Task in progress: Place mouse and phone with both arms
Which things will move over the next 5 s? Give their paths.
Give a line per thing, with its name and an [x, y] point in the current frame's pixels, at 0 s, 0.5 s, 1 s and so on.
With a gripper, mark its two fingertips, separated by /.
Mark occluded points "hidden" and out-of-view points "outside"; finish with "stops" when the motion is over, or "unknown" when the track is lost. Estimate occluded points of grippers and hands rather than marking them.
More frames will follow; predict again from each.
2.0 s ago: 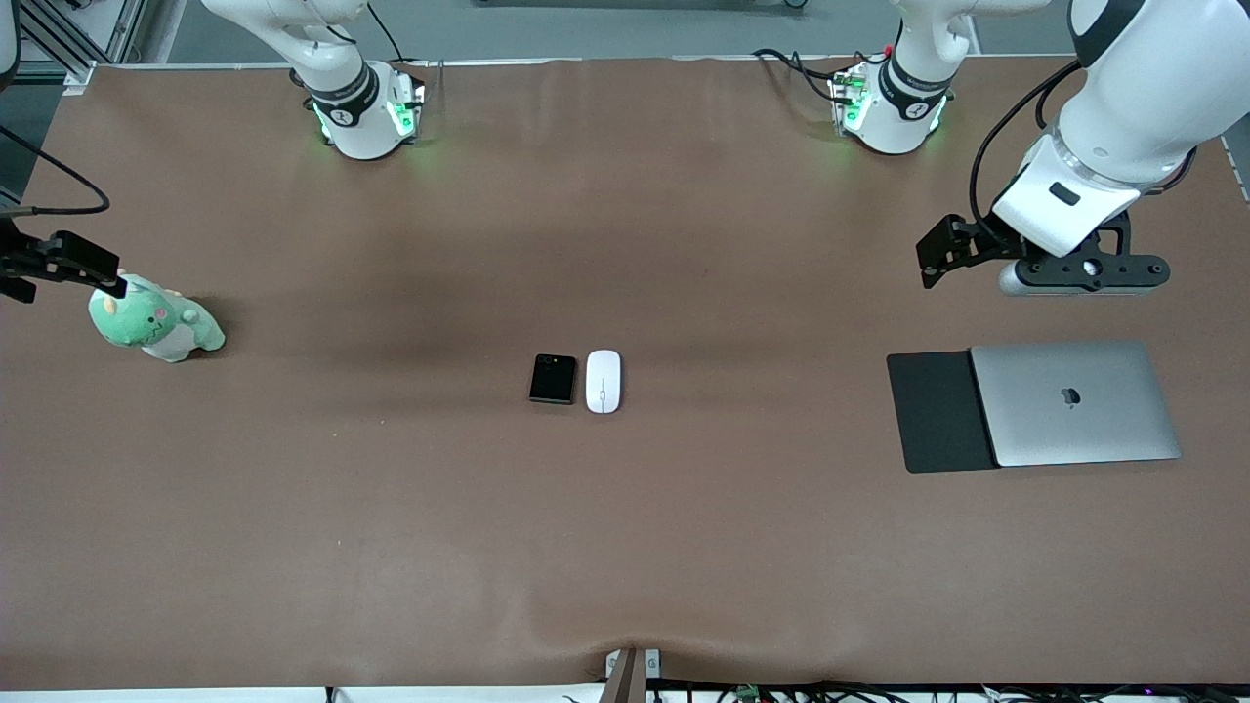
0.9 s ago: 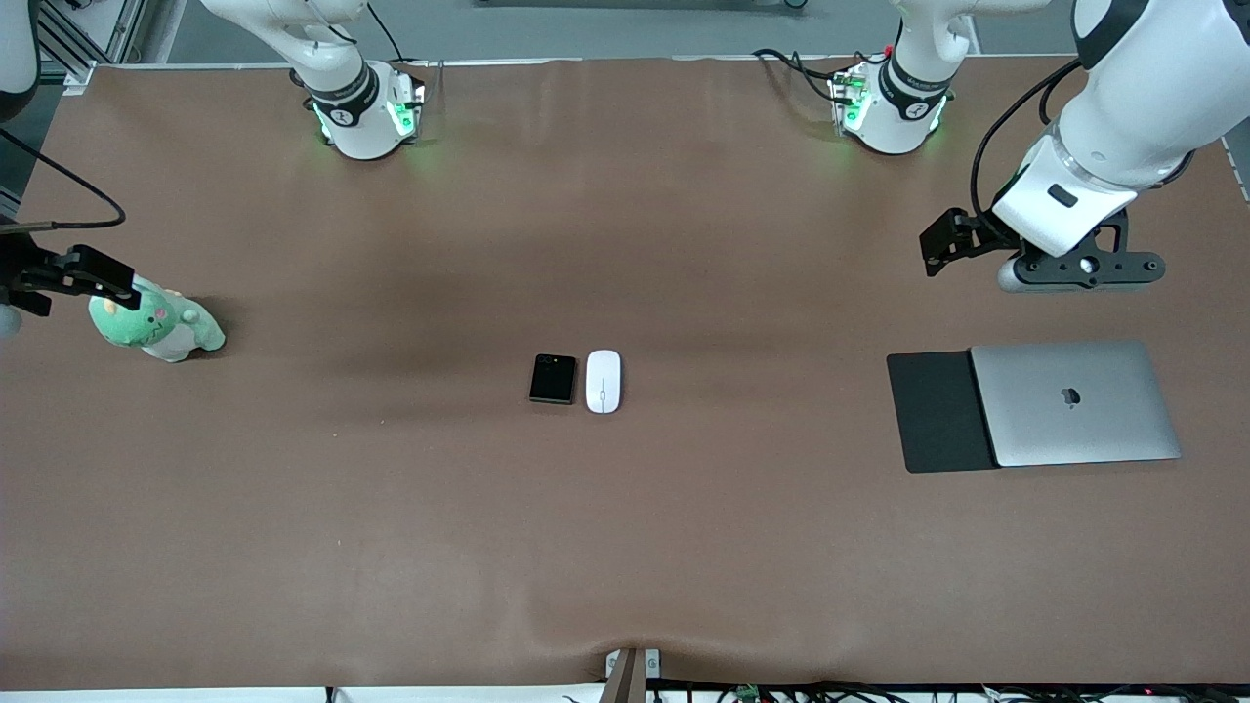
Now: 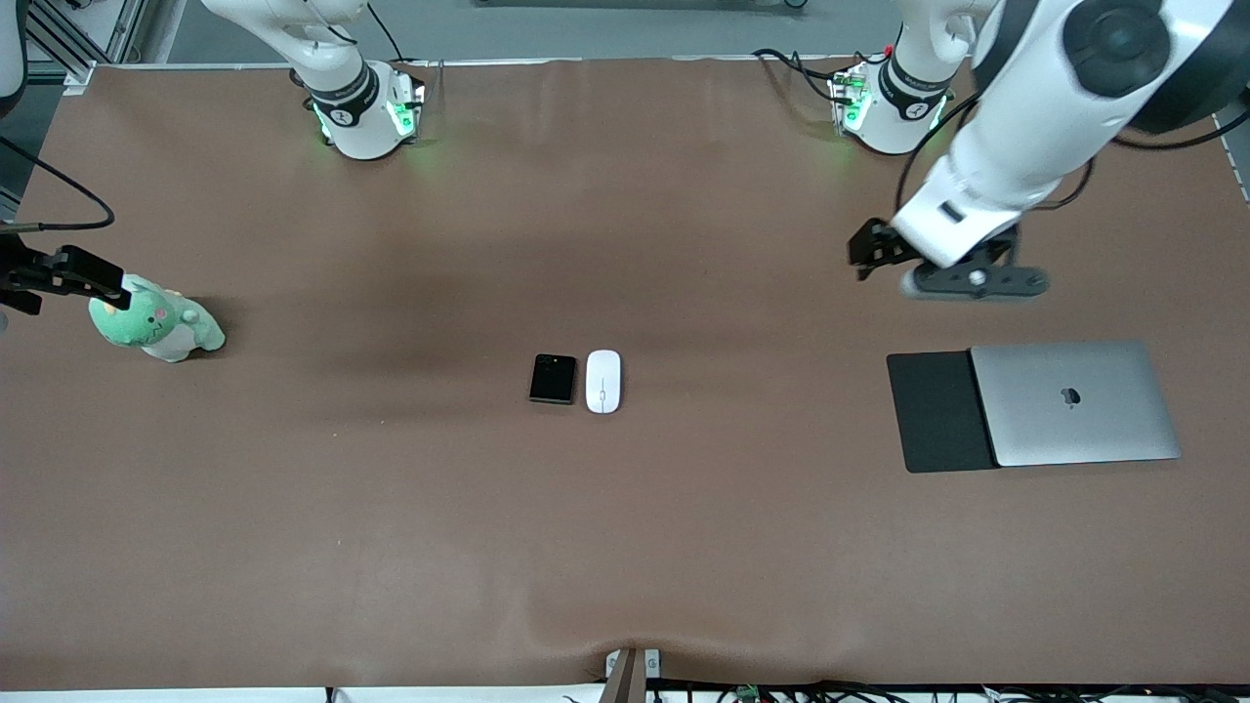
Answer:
white computer mouse: [603, 381] [603, 381] [603, 381] [603, 381] [603, 381] [603, 381] [603, 381] [603, 381] [616, 384] [637, 387] [733, 387]
robot's left gripper: [861, 276]/[933, 279] [742, 319]/[808, 322] [663, 349]/[721, 349] [618, 372]/[673, 371] [597, 389]/[649, 387] [586, 390]/[637, 389] [583, 389]/[634, 389] [581, 388]/[631, 389] [589, 391]/[621, 391] [627, 394]/[660, 392] [741, 394]/[776, 392]
robot's right gripper: [43, 307]/[125, 302] [43, 307]/[125, 302] [43, 307]/[125, 302] [47, 305]/[129, 300] [98, 313]/[172, 304] [119, 318]/[192, 307] [121, 320]/[194, 309] [121, 320]/[194, 308] [123, 320]/[196, 309] [223, 335]/[295, 327] [394, 374]/[459, 364]

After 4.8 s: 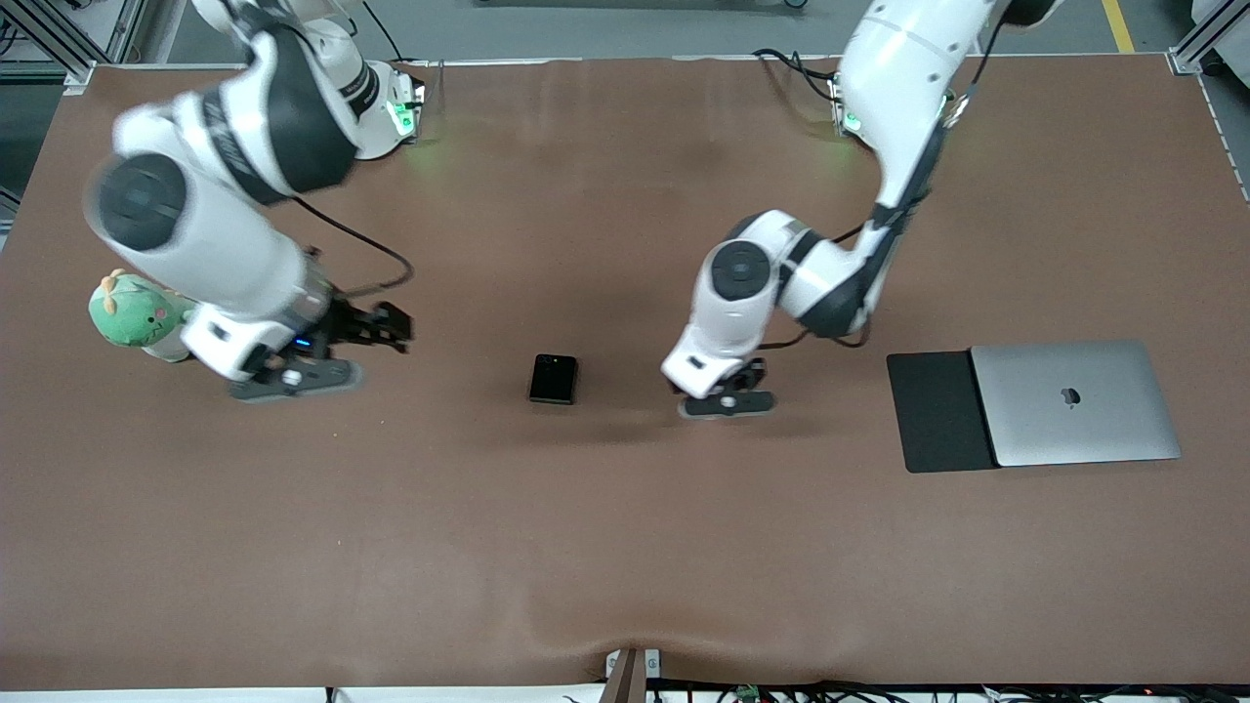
white computer mouse: [699, 387] [778, 388] [858, 390] [920, 398] [941, 408] stops
small black phone: [553, 379] [553, 379] [553, 379] [553, 379] [553, 379] [520, 376] [378, 371] [264, 365] [228, 352] [246, 345] [261, 345]
robot's left gripper: [689, 396]/[723, 394] [791, 392]/[826, 391] [856, 402]/[891, 399] [914, 412]/[948, 410] [924, 422]/[957, 422] [921, 425]/[953, 425] [927, 435]/[978, 435] [956, 431]/[1017, 433] [946, 370]/[1016, 373] [957, 308]/[1034, 312] [935, 253]/[1015, 259]
robot's right gripper: [326, 354]/[395, 344] [475, 374]/[533, 366] [523, 378]/[575, 373] [530, 380]/[580, 377] [538, 379]/[581, 376] [498, 380]/[542, 382] [349, 361]/[399, 360] [230, 360]/[280, 360] [194, 353]/[238, 349] [233, 340]/[273, 336] [236, 344]/[277, 341]

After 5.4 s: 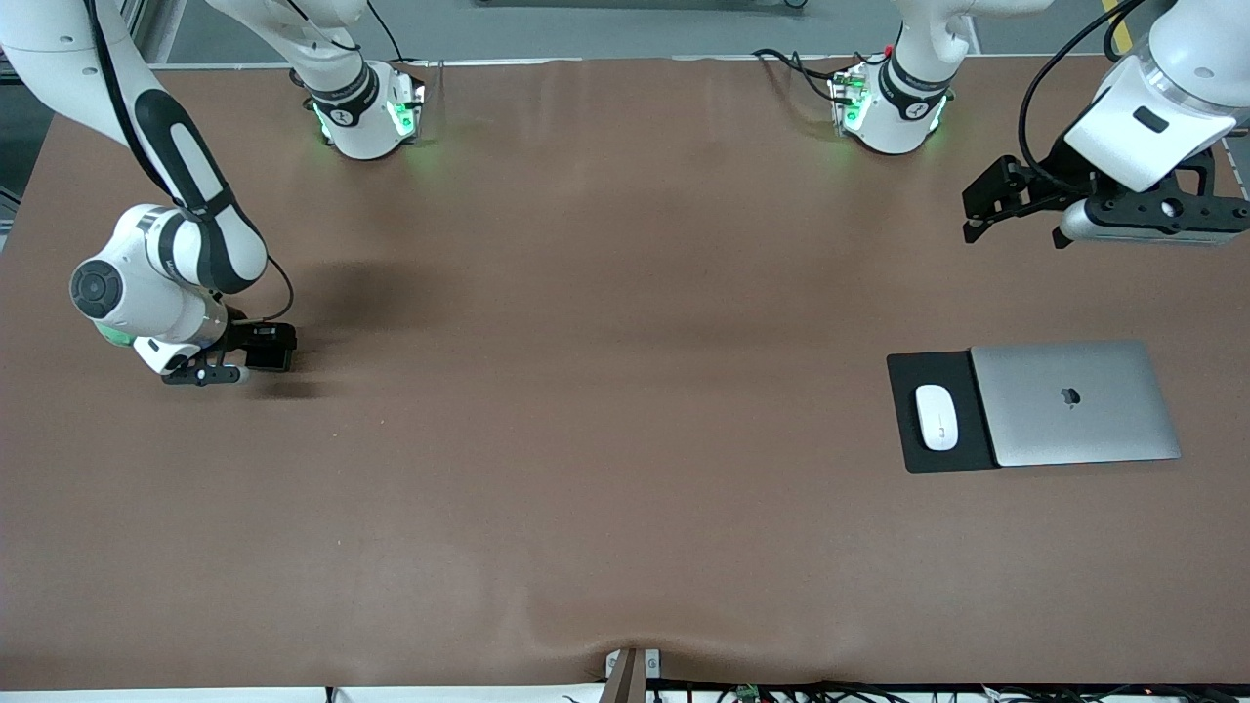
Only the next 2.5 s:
robot's left gripper: [968, 238]/[1050, 243] [985, 239]/[1066, 246] [990, 246]/[1071, 253] [987, 250]/[1067, 257] [983, 252]/[1063, 259] [989, 261]/[1070, 267]
robot's right gripper: [251, 345]/[290, 343] [249, 345]/[295, 344] [204, 347]/[254, 345] [100, 351]/[166, 346] [66, 322]/[143, 320] [54, 304]/[131, 304]

